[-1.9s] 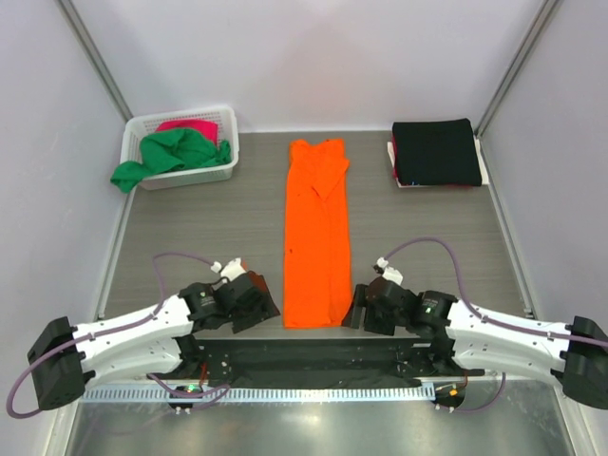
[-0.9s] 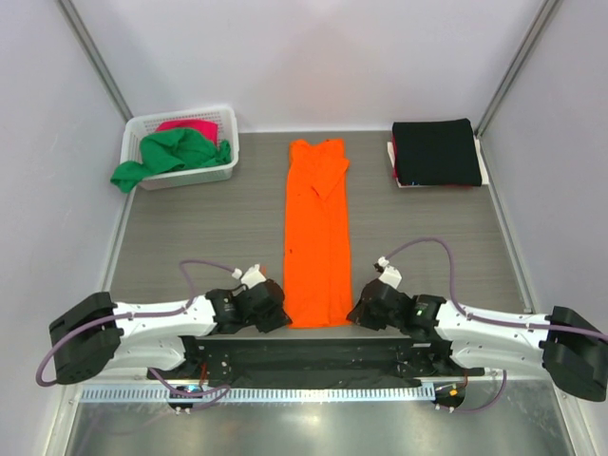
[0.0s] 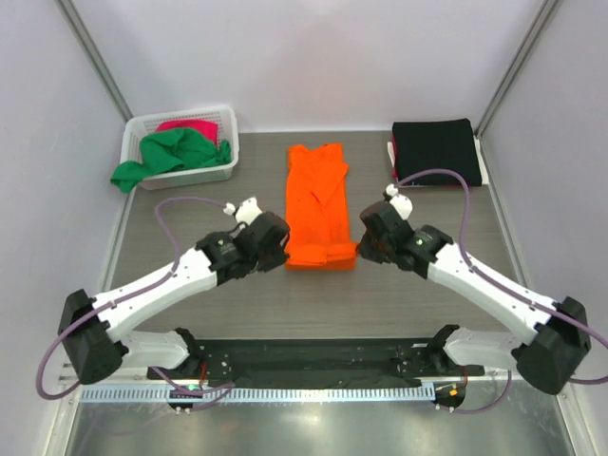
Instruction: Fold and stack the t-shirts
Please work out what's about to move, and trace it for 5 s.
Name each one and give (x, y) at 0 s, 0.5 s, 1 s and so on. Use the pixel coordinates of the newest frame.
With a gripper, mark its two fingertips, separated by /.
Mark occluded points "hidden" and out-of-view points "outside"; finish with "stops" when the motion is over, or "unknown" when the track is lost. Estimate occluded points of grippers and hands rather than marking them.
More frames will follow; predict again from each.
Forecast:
robot's left gripper: (283, 254)/(283, 254) (284, 213)/(284, 213) (287, 208)/(287, 208) (279, 203)/(297, 195) (262, 213)/(280, 205) (243, 244)/(262, 236) (248, 247)/(266, 239) (294, 239)/(306, 234) (292, 258)/(301, 253) (268, 257)/(293, 249) (259, 261)/(282, 252)
robot's right gripper: (361, 249)/(361, 249) (353, 209)/(353, 209) (349, 209)/(349, 210) (336, 197)/(358, 203) (316, 198)/(336, 201) (304, 220)/(322, 220) (319, 178)/(337, 180) (328, 241)/(333, 242) (339, 257)/(343, 258) (346, 262)/(367, 267) (337, 264)/(353, 271)

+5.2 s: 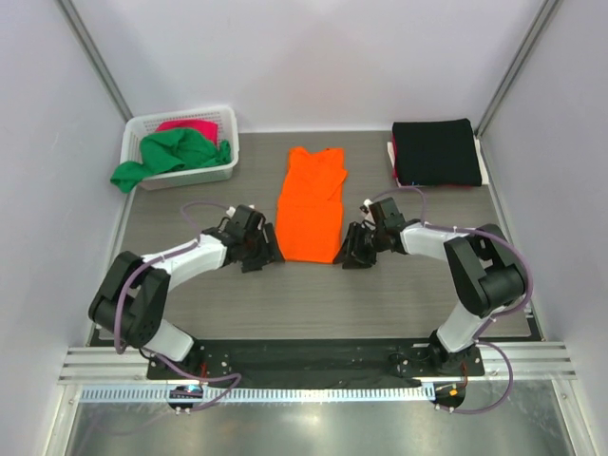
orange t-shirt: (312, 207) (312, 207) (312, 207) (314, 235) (320, 260) (321, 258) (320, 249) (323, 244) (323, 244) (322, 248) (316, 251)
robot's left gripper: (263, 267)/(283, 259) (272, 259)/(284, 253) (276, 258)/(276, 258) (282, 275)/(282, 275) (279, 263)/(279, 263) (280, 234)/(280, 234) (280, 218)/(280, 218) (269, 214)/(285, 205) (287, 228)/(299, 222) (296, 271)/(304, 266) (281, 268)/(299, 261)
robot's right gripper: (334, 262)/(343, 267) (334, 263)/(339, 266) (337, 265)/(338, 265) (356, 267)/(356, 268) (367, 266)/(367, 266) (366, 237)/(367, 237) (357, 216)/(357, 216) (343, 204)/(367, 209) (342, 221)/(361, 229) (335, 270)/(349, 278) (340, 266)/(363, 276)

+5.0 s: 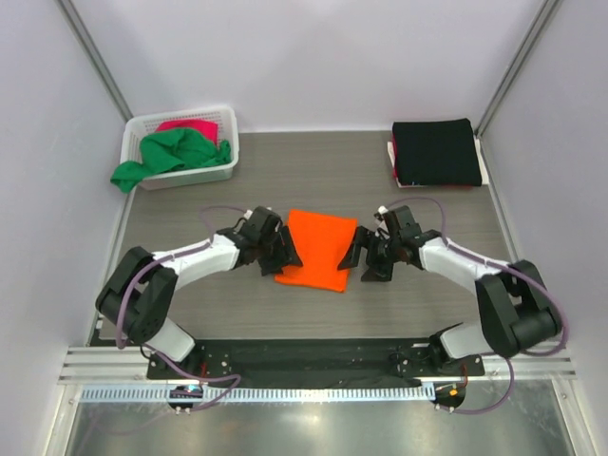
orange t-shirt: (316, 251) (316, 251) (316, 251) (308, 256) (355, 216) (407, 182) (428, 144) (428, 147) (428, 150) (432, 152) (434, 148)
robot's left gripper: (284, 270)/(301, 263) (251, 238)/(276, 234) (225, 259)/(251, 254) (207, 271)/(235, 265) stops
robot's right gripper: (339, 268)/(361, 278) (350, 242)/(370, 251) (340, 228)/(351, 236) (329, 242)/(330, 243) (372, 192)/(373, 192) (415, 157)/(416, 156) (435, 119)/(436, 119) (432, 124)/(433, 123) (444, 122)/(445, 122) (448, 133)/(449, 133) (438, 130)/(457, 131)

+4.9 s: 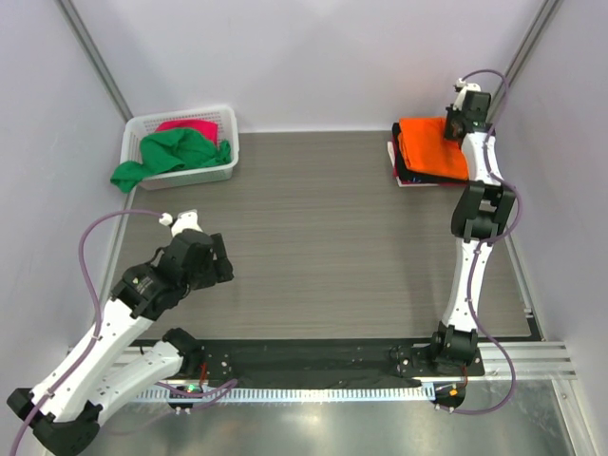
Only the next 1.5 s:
robot's right gripper: (447, 132)/(449, 132) (456, 93)/(487, 104) (415, 160)/(434, 176) (388, 236)/(404, 251)

